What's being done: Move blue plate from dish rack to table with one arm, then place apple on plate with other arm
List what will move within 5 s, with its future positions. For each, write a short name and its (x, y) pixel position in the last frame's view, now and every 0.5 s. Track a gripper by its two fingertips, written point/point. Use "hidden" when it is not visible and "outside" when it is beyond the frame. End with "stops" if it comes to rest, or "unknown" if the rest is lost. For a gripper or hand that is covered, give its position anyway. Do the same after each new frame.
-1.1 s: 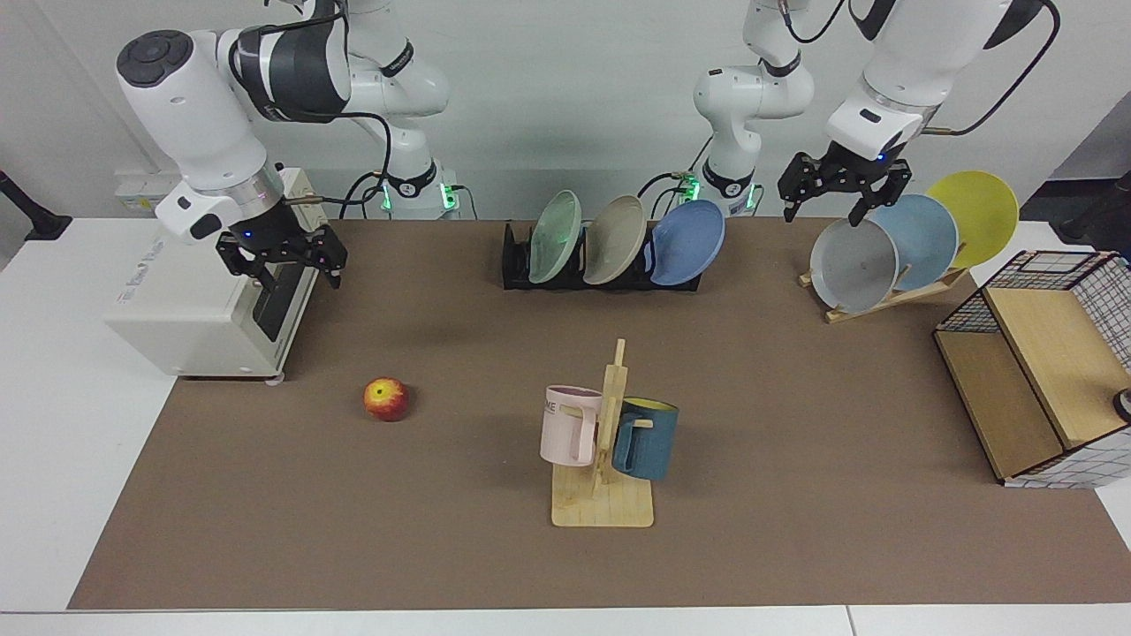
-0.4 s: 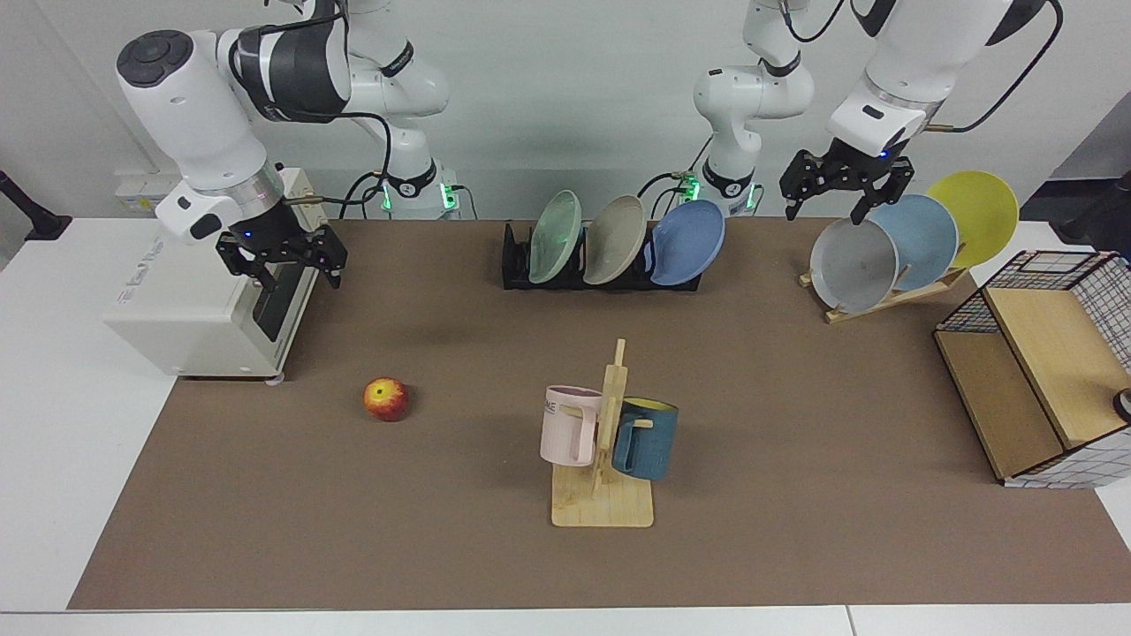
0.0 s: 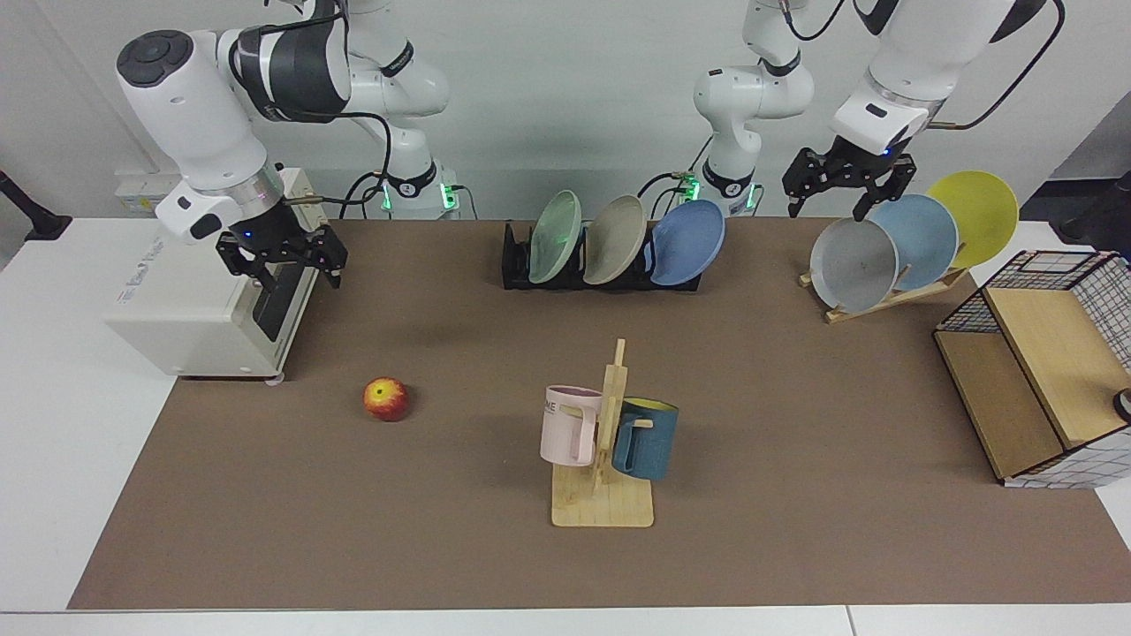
blue plate: (686, 242) (686, 242) (686, 242) (685, 242) (685, 241) (696, 241) (718, 260) (673, 308) (640, 343) (608, 359) (608, 359)
red apple: (385, 397) (385, 397) (385, 397) (385, 398) (384, 401) (383, 403) (379, 396) (365, 364) (357, 335) (377, 332) (449, 351)
robot's left gripper: (794, 215)/(855, 218) (758, 205)/(813, 208) (711, 226)/(759, 231) (699, 232)/(743, 237) (707, 235)/(715, 236) (725, 225)/(731, 226) (754, 252)/(760, 252) (710, 305)/(715, 306) (674, 347)/(679, 348) (649, 345)/(665, 348) (715, 295)/(737, 298)
robot's right gripper: (276, 290)/(336, 286) (276, 290)/(336, 286) (280, 304)/(341, 299) (336, 379)/(393, 374) (359, 416)/(411, 413) (362, 413)/(412, 410) (365, 409)/(406, 406) (346, 372)/(392, 369) (336, 340)/(385, 337) (355, 341)/(402, 337) (430, 363)/(475, 360)

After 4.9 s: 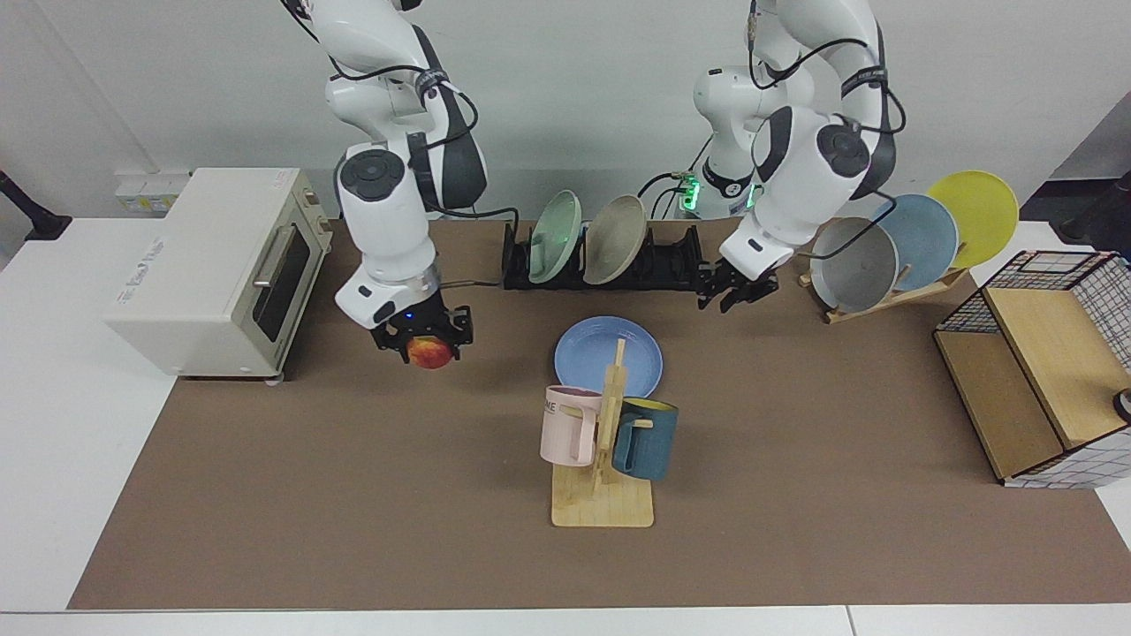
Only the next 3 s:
red apple: (429, 350) (546, 359) (594, 357) (616, 352) stops
robot's left gripper: (700, 307)/(720, 310) (770, 244)/(817, 247) (801, 223)/(866, 226) (803, 223)/(869, 227) (806, 205)/(870, 208) (818, 204)/(882, 205) (823, 204)/(886, 205)
robot's right gripper: (411, 361)/(457, 357) (523, 365)/(565, 367) (578, 362)/(617, 366) (597, 363)/(635, 366) (579, 356)/(629, 361) (454, 374)/(512, 373) (292, 374)/(355, 367)

